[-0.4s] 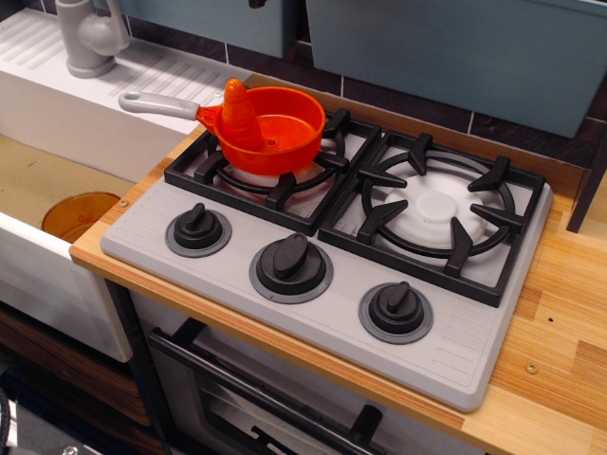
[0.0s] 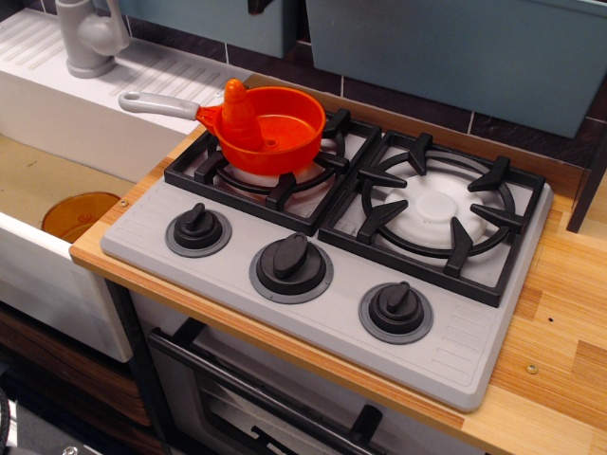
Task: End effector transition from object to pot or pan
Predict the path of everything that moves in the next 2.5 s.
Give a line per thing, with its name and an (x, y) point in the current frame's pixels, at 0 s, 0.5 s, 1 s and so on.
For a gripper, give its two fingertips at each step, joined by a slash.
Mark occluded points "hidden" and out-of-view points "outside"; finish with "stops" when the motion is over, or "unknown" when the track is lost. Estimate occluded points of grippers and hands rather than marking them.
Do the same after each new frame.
black robot gripper: outside outside (264, 56)/(324, 85) (264, 94)/(325, 123) (274, 117)/(334, 147) (283, 136)/(342, 167)

